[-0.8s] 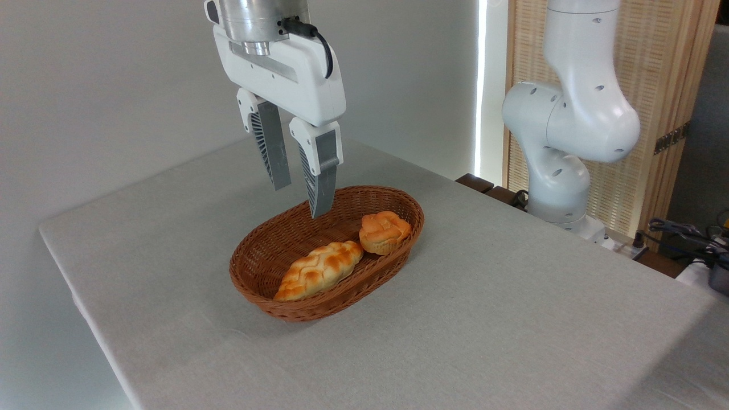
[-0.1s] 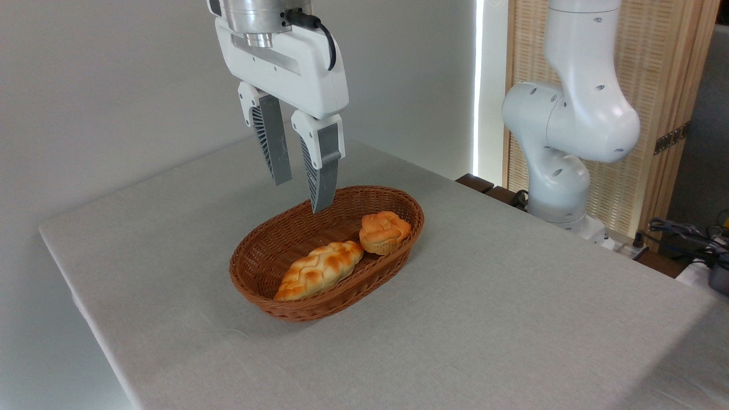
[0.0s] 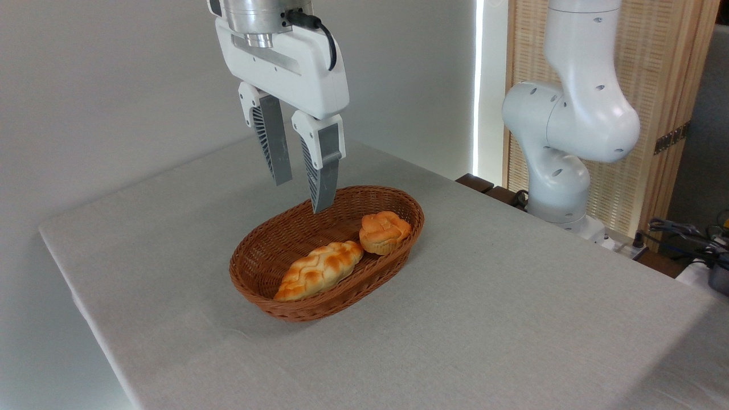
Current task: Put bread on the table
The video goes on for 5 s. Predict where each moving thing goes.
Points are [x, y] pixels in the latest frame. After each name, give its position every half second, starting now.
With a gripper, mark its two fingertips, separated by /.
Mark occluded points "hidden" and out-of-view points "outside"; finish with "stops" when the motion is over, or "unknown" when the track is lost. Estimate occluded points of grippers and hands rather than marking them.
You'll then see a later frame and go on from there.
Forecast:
round orange bread bun: [384, 232] [384, 232] [384, 232] [384, 233] [384, 233] [383, 234] [382, 235] [382, 236] [376, 230] [362, 232] [347, 303]
robot gripper: [284, 182]/[321, 211] [337, 175]/[376, 200] [369, 194]/[399, 215] [371, 206]/[395, 227] [372, 216]/[392, 237] [370, 218]/[389, 240] [374, 225]/[384, 237] [377, 228]/[381, 233] [370, 221]/[375, 226] [357, 220]/[362, 225] [342, 289]/[347, 295]

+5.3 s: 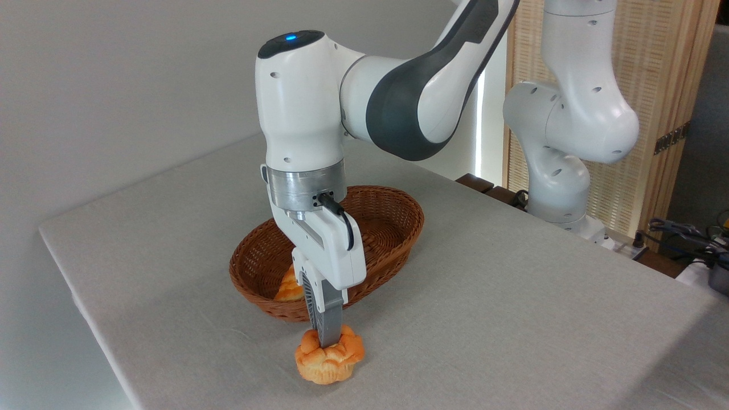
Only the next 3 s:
robot gripper: [323, 339]/[329, 346] [312, 327]/[339, 361] [295, 257]/[334, 290] [265, 195]/[306, 224] [254, 189]/[294, 218] [249, 187]/[288, 216] [255, 181]/[294, 210]

